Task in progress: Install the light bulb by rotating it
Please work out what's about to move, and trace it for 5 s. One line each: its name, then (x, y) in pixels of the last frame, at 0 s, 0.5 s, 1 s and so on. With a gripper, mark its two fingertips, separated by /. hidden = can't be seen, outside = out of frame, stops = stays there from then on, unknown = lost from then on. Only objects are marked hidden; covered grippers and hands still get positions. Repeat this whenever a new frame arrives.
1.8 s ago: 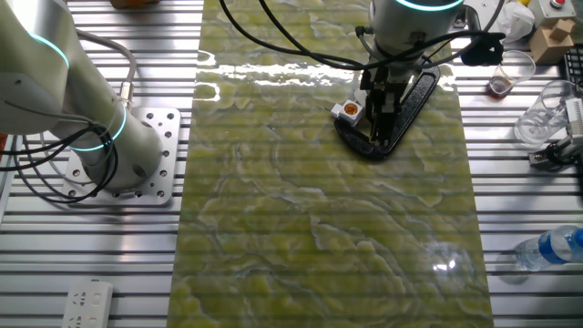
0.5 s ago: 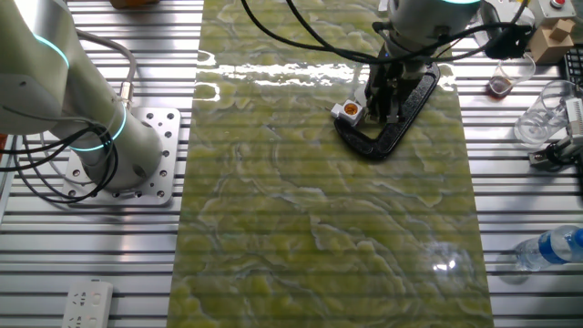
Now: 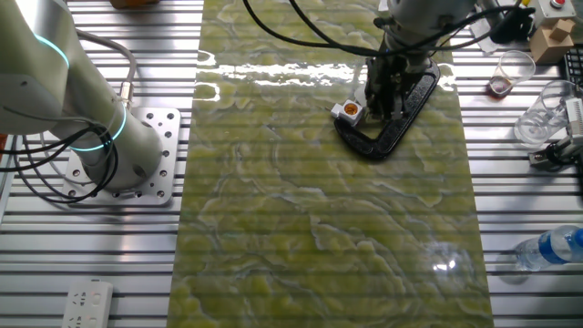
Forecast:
gripper: (372, 118)/(372, 118) (372, 118)/(372, 118) (371, 119)/(371, 119) (371, 119)/(371, 119) (374, 118)/(374, 118) (372, 118)/(372, 118) (385, 95)/(388, 100) (388, 67)/(394, 82) (389, 63)/(392, 78) (388, 62)/(389, 77) (382, 67)/(383, 82)

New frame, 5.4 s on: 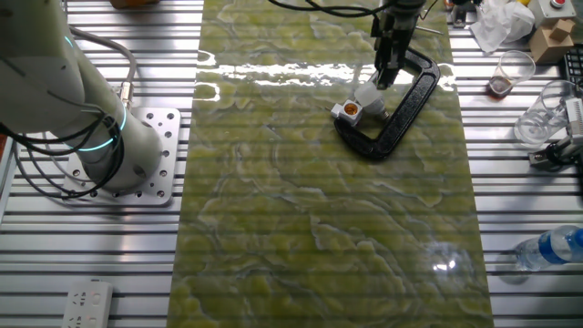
gripper: (380, 70)/(381, 85) (381, 70)/(379, 91) (381, 75)/(378, 96) (376, 78)/(372, 99) (373, 80)/(370, 101) (370, 82)/(367, 102) (370, 84)/(367, 100) (372, 83)/(369, 99) stops

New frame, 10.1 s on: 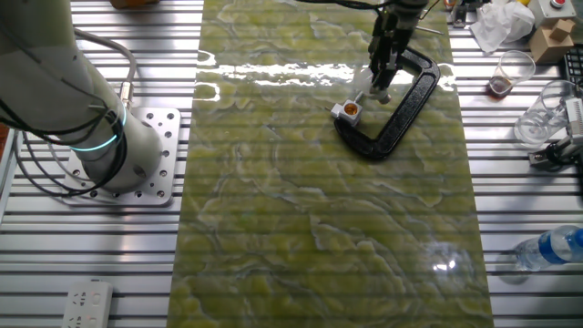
white light bulb: (373, 86) (366, 88) (360, 90) (355, 92) (353, 94) stops
gripper: (372, 74)/(374, 90) (369, 74)/(374, 91) (361, 77)/(367, 95) (354, 79)/(360, 97) (352, 82)/(359, 100) stops

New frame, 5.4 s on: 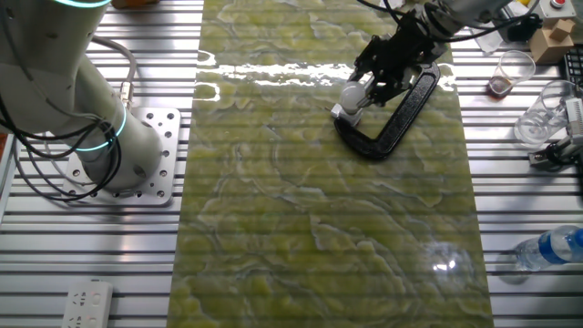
gripper: (352, 85)/(360, 103) (353, 85)/(361, 102) (352, 85)/(361, 103) (351, 82)/(362, 104) (353, 79)/(364, 102) (356, 69)/(369, 95) (355, 60)/(372, 93) (351, 62)/(371, 95) (345, 69)/(369, 99) (339, 78)/(369, 104) (336, 86)/(369, 106)

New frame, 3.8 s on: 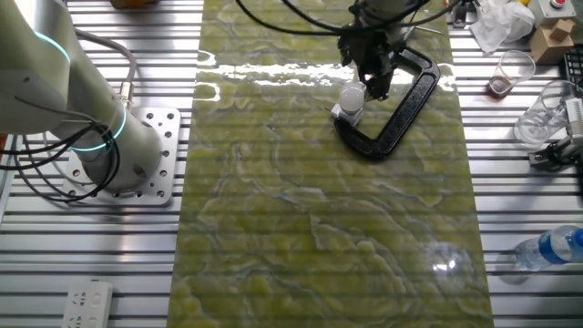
gripper: (347, 66)/(369, 97) (342, 74)/(370, 101) (337, 84)/(369, 106) (336, 87)/(369, 106) (337, 88)/(369, 106) (340, 92)/(365, 106) (341, 92)/(365, 106) (344, 94)/(362, 105) (345, 92)/(362, 104) stops

